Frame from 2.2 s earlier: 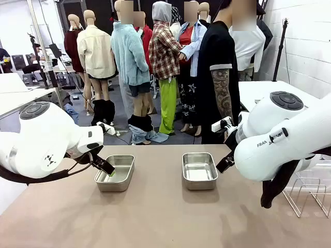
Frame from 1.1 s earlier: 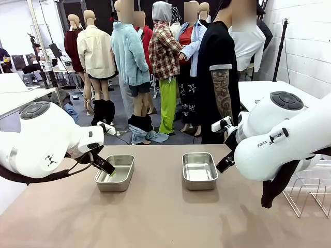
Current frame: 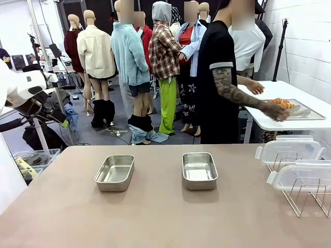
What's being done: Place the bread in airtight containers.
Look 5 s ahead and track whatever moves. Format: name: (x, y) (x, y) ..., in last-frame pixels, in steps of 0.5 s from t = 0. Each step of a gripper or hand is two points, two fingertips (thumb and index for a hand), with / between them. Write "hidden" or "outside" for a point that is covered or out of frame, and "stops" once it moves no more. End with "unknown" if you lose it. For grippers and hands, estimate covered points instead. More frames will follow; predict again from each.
metal baking tray: (288, 110) (287, 110) (281, 103) (258, 98) (221, 100) (190, 105) (178, 110) (167, 115) (159, 118) stops
golden croissant: (284, 106) (284, 106) (277, 99) (256, 93) (219, 96) (187, 102) (176, 107) (165, 112) (158, 116) stops
golden croissant: (278, 102) (278, 102) (273, 96) (260, 91) (231, 94) (205, 101) (195, 106) (185, 111) (178, 115) stops
metal serving tongs: (292, 113) (292, 113) (283, 106) (248, 99) (201, 99) (166, 104) (155, 108) (145, 112) (138, 115) stops
hand on the left: (289, 111)/(286, 119) (298, 111)/(297, 120) (287, 104)/(287, 113) (243, 95)/(242, 105) (191, 94)/(189, 104) (156, 98)/(152, 108) (145, 102)/(141, 112) (134, 107)/(130, 115) (127, 109)/(122, 117) stops
hand on the right: (264, 87)/(263, 92) (273, 91)/(270, 96) (272, 86)/(269, 93) (267, 81)/(265, 89) (247, 84)/(247, 92) (224, 92)/(228, 101) (215, 99)/(219, 106) (206, 105)/(210, 112) (200, 109)/(205, 116) stops
robot's left gripper: (66, 125)/(47, 120) (67, 127)/(49, 123) (66, 126)/(48, 122) (67, 126)/(48, 122) (67, 126)/(48, 122) (67, 126)/(48, 122) (67, 126)/(48, 122) (67, 126)/(48, 122) (67, 126)/(48, 122) (67, 126)/(48, 122) (76, 124)/(59, 120)

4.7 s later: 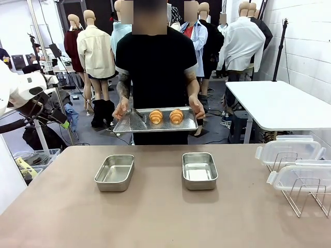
rectangular steel container: (200, 171) (200, 171) (200, 171) (200, 171) (200, 171) (200, 171) (200, 171) (200, 171) (201, 171) (205, 172) (208, 171)
metal baking tray: (157, 120) (159, 118) (162, 118) stops
golden croissant: (156, 117) (158, 116) (161, 115) stops
golden croissant: (176, 116) (178, 115) (181, 115) (181, 114) (182, 115) stops
metal serving tongs: (135, 116) (138, 115) (141, 114) stops
hand on the left: (124, 110)/(119, 118) (127, 109)/(122, 117) (129, 109)/(125, 116) (129, 108)/(124, 115) (131, 108)/(126, 115) stops
robot's left gripper: (67, 126)/(48, 122) (93, 120)/(75, 118) (103, 133)/(83, 134) (104, 137)/(84, 139) (103, 157)/(83, 157) (105, 169)/(85, 169) (108, 171)/(89, 172) (110, 172)/(90, 173) (108, 174)/(89, 175) (106, 176)/(96, 176) (103, 176)/(102, 176)
robot's right gripper: outside outside/(326, 88) (283, 108)/(257, 104) (277, 115)/(252, 110) (257, 137)/(234, 136) (233, 149)/(212, 149) (225, 157)/(206, 158) (227, 164)/(208, 165) (224, 166)/(209, 167) (218, 167)/(213, 168) (217, 167)/(217, 167)

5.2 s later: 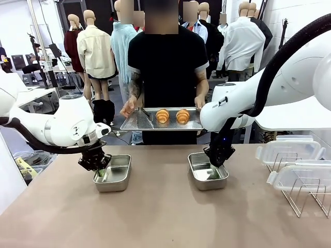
rectangular steel container: (113, 174) (112, 174) (112, 174) (113, 173) (115, 169) (118, 153) (117, 145) stops
rectangular steel container: (208, 171) (209, 172) (208, 171) (208, 170) (207, 165) (206, 147) (210, 148) stops
metal serving tongs: (142, 114) (142, 114) (142, 114) (142, 114) (142, 114) (141, 113) (140, 112) (141, 110) (144, 104) (155, 105) (156, 102)
hand on the left: (131, 109)/(127, 116) (132, 109)/(127, 117) (132, 109)/(127, 117) (132, 109)/(127, 116) (132, 108)/(127, 116) (131, 107)/(126, 115) (135, 106)/(127, 113) (145, 108)/(134, 110) (147, 100)/(137, 105) (156, 97)/(148, 101) (156, 94)/(147, 99)
robot's left gripper: (102, 176)/(102, 176) (102, 177)/(101, 177) (102, 177)/(101, 177) (102, 177)/(101, 177) (106, 173)/(105, 173) (107, 154)/(106, 154) (106, 147)/(105, 147) stops
robot's right gripper: (218, 167)/(217, 167) (219, 168)/(219, 168) (219, 168)/(218, 168) (219, 168)/(218, 168) (217, 162)/(216, 162) (217, 143)/(217, 143) (220, 146)/(220, 146) stops

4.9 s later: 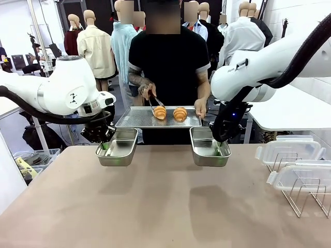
rectangular steel container: (210, 147) (210, 147) (210, 147) (210, 147) (210, 147) (210, 147) (210, 147) (210, 147) (210, 147) (210, 150) (210, 161)
metal baking tray: (160, 117) (167, 116) (169, 116) (172, 118) (172, 118) (169, 117) (163, 116) (160, 117) (160, 116) (164, 116) (164, 116)
golden croissant: (160, 113) (169, 104) (201, 132) (202, 142) (203, 144) (203, 144) (203, 144) (203, 144) (203, 144) (204, 147) (204, 160)
golden croissant: (180, 114) (186, 113) (188, 113) (189, 113) (189, 113) (187, 113) (181, 112) (179, 114) (179, 114) (183, 113) (183, 113)
metal serving tongs: (155, 103) (161, 97) (188, 116) (188, 119) (175, 110) (148, 97) (142, 110) (140, 110) (141, 110) (144, 110) (145, 110)
hand on the left: (155, 96)/(147, 100) (158, 89)/(149, 95) (185, 103)/(174, 110) (186, 106)/(176, 113) (173, 100)/(162, 106) (148, 92)/(139, 99) (144, 105)/(135, 110) (142, 106)/(132, 110) (142, 105)/(133, 110) (147, 105)/(137, 109) (148, 106)/(138, 110)
hand on the right: (198, 114)/(202, 119) (203, 112)/(208, 116) (205, 111)/(209, 115) (207, 111)/(211, 115) (207, 111)/(211, 115) (205, 112)/(209, 115) (199, 111)/(203, 115) (197, 113)/(201, 117) (197, 113)/(201, 117) (201, 112)/(205, 116) (201, 113)/(205, 117)
robot's right gripper: (220, 145)/(219, 145) (220, 145)/(219, 145) (220, 145)/(219, 145) (220, 145)/(219, 145) (220, 145)/(219, 145) (220, 145)/(219, 145) (220, 145)/(219, 145) (220, 145)/(219, 145) (220, 145)/(219, 145) (221, 147)/(220, 146) (221, 158)/(220, 158)

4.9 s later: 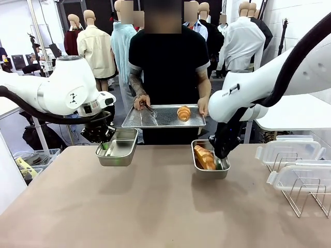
rectangular steel container: (210, 159) (208, 167) stops
metal baking tray: (164, 116) (163, 116) (163, 116) (162, 117) (161, 117) (160, 117) (160, 118) stops
golden croissant: (205, 158) (202, 166) stops
golden croissant: (184, 113) (182, 113) (182, 113) (181, 114) (180, 114) (180, 114) (179, 114) (178, 115) (176, 115) (169, 117) (152, 121)
metal serving tongs: (145, 110) (143, 111) (143, 111) (142, 111) (142, 111) (141, 111) (141, 111) (150, 105) (162, 102) (163, 104) (148, 107)
hand on the left: (148, 105)/(139, 110) (147, 106)/(137, 110) (147, 106)/(136, 110) (147, 107)/(136, 111) (146, 107)/(135, 111) (145, 107)/(135, 111) (145, 107)/(134, 111) (151, 101)/(142, 105) (161, 96)/(152, 101) (161, 96)/(152, 102) (148, 100)/(138, 103)
hand on the right: (202, 113)/(205, 117) (200, 113)/(204, 117) (200, 113)/(204, 117) (199, 113)/(203, 118) (198, 114)/(202, 118) (198, 114)/(202, 119) (198, 114)/(202, 120) stops
robot's right gripper: (221, 156)/(221, 156) (218, 164)/(218, 164) (220, 165)/(218, 164) (225, 162)/(212, 161) (233, 151)/(211, 153) (252, 141)/(228, 146) (265, 131)/(239, 137) stops

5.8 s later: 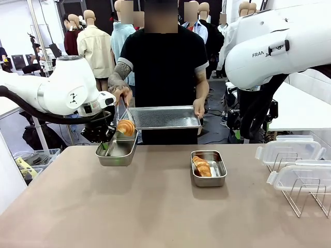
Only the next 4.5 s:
rectangular steel container: (117, 147) (117, 147) (117, 147) (117, 147) (117, 147) (117, 147) (116, 150) (115, 157) (118, 164) (118, 168)
golden croissant: (126, 128) (120, 142) (117, 148) (116, 148) (116, 148) (116, 148) (115, 151) (115, 159) (116, 166) (116, 170)
metal serving tongs: (125, 112) (123, 116) (124, 102) (134, 107) (136, 113) (135, 114) (136, 115) (139, 114) (142, 112) (142, 112)
hand on the left: (128, 105)/(116, 104) (127, 108)/(114, 108) (127, 95)/(114, 99) (133, 103)/(125, 109) (136, 108)/(128, 114) (135, 109)/(127, 115) (136, 110)/(128, 116) (136, 109)/(128, 116) (132, 107)/(125, 114) (133, 107)/(126, 114)
robot's left gripper: (107, 148)/(106, 148) (106, 149)/(106, 149) (106, 149)/(106, 149) (106, 149)/(106, 149) (106, 149)/(106, 149) (106, 149)/(106, 149) (106, 150)/(106, 150) (103, 159)/(103, 159) (109, 166)/(108, 166) (108, 171)/(107, 170)

